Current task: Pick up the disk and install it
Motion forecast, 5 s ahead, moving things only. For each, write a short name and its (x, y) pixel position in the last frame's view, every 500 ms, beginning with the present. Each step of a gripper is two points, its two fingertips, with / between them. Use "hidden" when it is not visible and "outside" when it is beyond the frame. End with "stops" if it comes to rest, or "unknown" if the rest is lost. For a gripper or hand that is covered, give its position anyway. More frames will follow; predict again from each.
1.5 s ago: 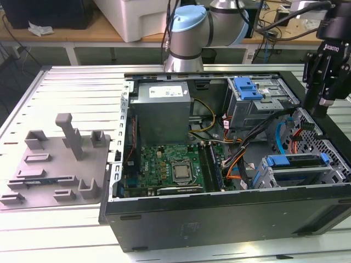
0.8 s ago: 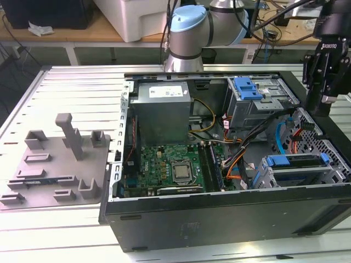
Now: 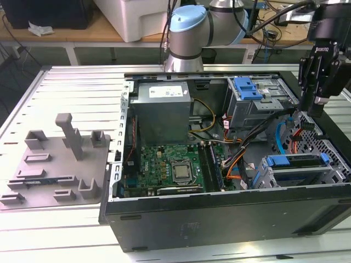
gripper: (305, 111)/(313, 116) (305, 112)/(312, 116) (308, 115)/(316, 119) (307, 118)/(314, 121) (306, 118)/(313, 121) (305, 119)/(313, 122) (304, 120)/(312, 122) (304, 121)/(311, 123) (304, 122)/(312, 125) (305, 123)/(312, 125) (307, 124)/(309, 125)

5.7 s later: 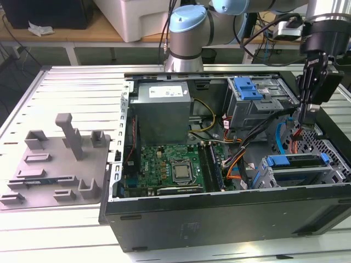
black SATA power connector: (307, 126) (305, 124) (304, 124) (303, 127) (301, 131) (299, 135) (297, 134) (296, 134) (297, 134) (299, 133) (300, 134)
gripper: (306, 123)/(308, 123) (304, 120)/(306, 121) (304, 122)/(305, 122) (302, 124)/(304, 125) (303, 128)/(305, 129) (300, 131)/(301, 132) (297, 131)/(298, 132) (296, 130)/(298, 131) (298, 129)/(299, 131) (301, 128)/(302, 130) (303, 128)/(304, 130)

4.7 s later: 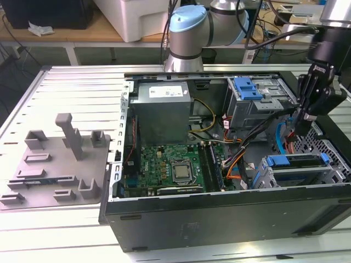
black SATA power connector: (299, 133) (301, 135) (303, 136) (304, 138) (306, 139) (307, 140) (307, 141) (308, 143) stops
gripper: (301, 128)/(303, 130) (304, 128)/(306, 130) (305, 130)/(306, 131) (306, 132)/(307, 134) (308, 135)/(309, 137) (308, 137)/(309, 139) (309, 138)/(310, 140) stops

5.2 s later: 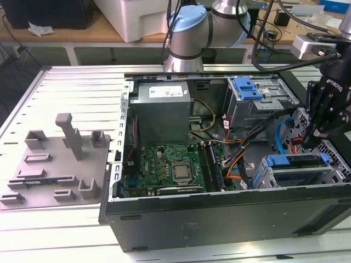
black SATA power connector: (308, 146) (310, 148) (311, 149) (311, 150) (311, 151) (311, 152) stops
gripper: (309, 141)/(311, 143) (311, 143)/(312, 145) (312, 144)/(314, 146) (312, 145)/(314, 148) (311, 146)/(313, 148) (312, 147)/(314, 150) stops

